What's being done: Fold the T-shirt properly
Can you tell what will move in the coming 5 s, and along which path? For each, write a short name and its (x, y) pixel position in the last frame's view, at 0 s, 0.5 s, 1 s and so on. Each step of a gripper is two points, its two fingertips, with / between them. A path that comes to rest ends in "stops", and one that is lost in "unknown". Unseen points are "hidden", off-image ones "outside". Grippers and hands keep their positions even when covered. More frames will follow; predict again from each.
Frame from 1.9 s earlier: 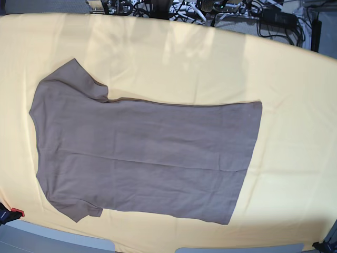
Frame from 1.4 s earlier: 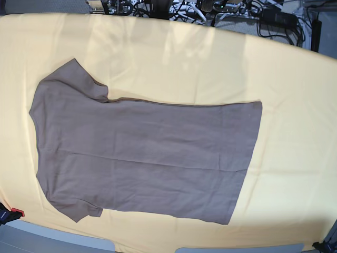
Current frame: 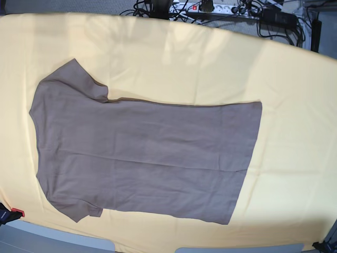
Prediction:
grey T-shirt: (138, 152) (138, 152) (138, 152) (138, 152) (138, 152) (138, 152) (138, 152) (138, 153) (137, 150) (137, 132) (136, 105)
robot's left gripper: outside outside (237, 16)/(236, 16) (236, 44)/(236, 44) (246, 76)/(245, 74) (246, 106)/(241, 86) (251, 124)/(249, 105) (246, 118)/(245, 109) (245, 123)/(244, 122) (253, 94)/(253, 93) (253, 57)/(253, 56)
robot's right gripper: outside outside outside (88, 57)/(87, 58) (93, 68)/(85, 74) (93, 63)/(74, 79) (85, 62)/(67, 78) (76, 65)/(63, 78) (59, 72)/(58, 73) (52, 49)/(50, 50) (47, 20)/(46, 21)

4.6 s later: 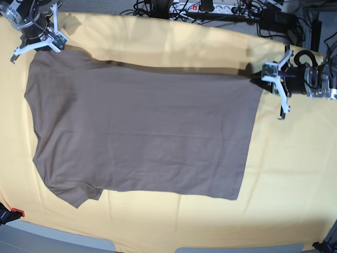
grey T-shirt: (137, 127) (136, 99) (136, 102) (136, 105) (136, 108) (136, 111) stops
robot's left gripper: (251, 83)/(252, 81) (255, 53)/(255, 51) (258, 49)/(258, 48) (237, 72)/(238, 71) (243, 94)/(243, 93) (246, 100)/(246, 99) (246, 102)/(246, 101) (253, 108)/(254, 93) (254, 108)/(255, 92) (251, 107)/(252, 91) (247, 86)/(250, 67)
robot's right gripper: (50, 47)/(49, 48) (47, 14)/(46, 15) (52, 21)/(51, 22) (57, 63)/(56, 64) (53, 79)/(52, 80) (49, 81)/(48, 82) (48, 92)/(43, 96) (55, 61)/(42, 79) (36, 49)/(24, 65) (36, 56)/(33, 60) (34, 58)/(32, 60)

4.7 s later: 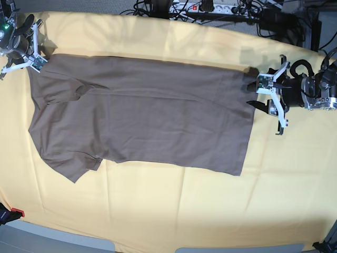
grey T-shirt: (136, 112) (136, 112) (136, 112) (136, 112) (136, 113) (138, 106) (139, 91) (140, 86) stops
robot's left gripper: (247, 104)/(248, 91) (247, 90)/(250, 71) (251, 92)/(254, 75) (246, 97)/(248, 81) (254, 97)/(254, 95) (254, 84)/(255, 82) (258, 64)/(259, 62) (257, 69)/(259, 54) (262, 92)/(264, 74) (279, 149)/(271, 137) (256, 145)/(247, 140)
robot's right gripper: (35, 58)/(33, 60) (34, 58)/(30, 62) (34, 58)/(30, 62) (33, 58)/(30, 62) (31, 58)/(30, 60) (34, 46)/(33, 48) (32, 26)/(31, 28) (37, 16)/(27, 33) (27, 47)/(15, 65) (18, 62)/(3, 79) (21, 66)/(6, 83)

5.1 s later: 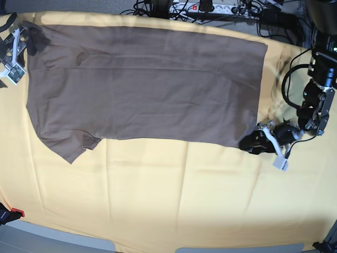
grey T-shirt: (140, 86) (140, 86) (141, 87) (141, 87) (143, 99) (144, 112) (143, 114) (143, 108) (142, 101) (140, 94) (138, 91)
robot's left gripper: (246, 143)/(238, 138) (231, 139)/(231, 139) (233, 144)/(233, 144) (233, 144)/(232, 144) (232, 147)/(232, 147) (229, 175)/(229, 174) (228, 176)/(228, 176) (227, 156)/(227, 156) (239, 142)/(238, 142) (250, 131)/(250, 130) (249, 106)/(249, 105)
robot's right gripper: (21, 67)/(6, 83) (21, 98)/(3, 109) (32, 133)/(19, 130) (47, 143)/(40, 138) (46, 140)/(45, 139) (39, 160)/(38, 160) (41, 158)/(40, 157) (37, 139)/(36, 139) (35, 133)/(34, 133) (32, 128)/(30, 128) (32, 127)/(29, 127)

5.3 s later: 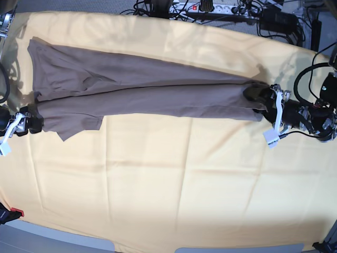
robot's left gripper: (250, 104)/(245, 94) (249, 106)/(244, 96) (249, 106)/(244, 96) (249, 107)/(244, 97) (249, 107)/(244, 97) (249, 107)/(244, 97) (255, 107)/(249, 97) (275, 139)/(269, 128) (306, 165)/(299, 158) (311, 131)/(304, 129) (280, 110)/(274, 108)
robot's right gripper: (40, 133)/(28, 135) (65, 135)/(52, 138) (78, 132)/(74, 133) (74, 142)/(73, 142) (83, 100)/(82, 102) (77, 70)/(76, 71) (61, 61)/(61, 63) (67, 54)/(59, 67) (56, 98)/(56, 99) (56, 80)/(55, 80) (52, 81)/(51, 82)

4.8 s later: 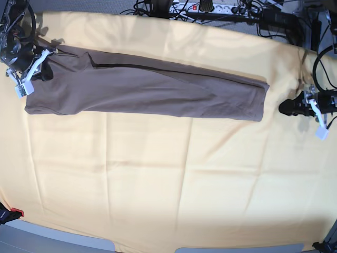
grey T-shirt: (135, 85) (135, 85) (135, 85) (135, 85) (133, 86) (131, 86) (132, 86) (133, 86) (122, 84) (112, 83) (113, 83)
robot's left gripper: (287, 113)/(281, 112) (266, 109)/(261, 107) (254, 100)/(249, 98) (248, 101)/(248, 101) (237, 105)/(237, 104) (235, 111)/(235, 110) (259, 115)/(258, 114) (238, 110)/(237, 109) (200, 107)/(199, 105) (174, 94)/(173, 92) (177, 112)/(171, 98)
robot's right gripper: (52, 81)/(51, 81) (54, 82)/(54, 82) (58, 81)/(57, 81) (58, 81)/(57, 81) (58, 81)/(57, 81) (57, 82)/(56, 82) (59, 81)/(58, 81) stops

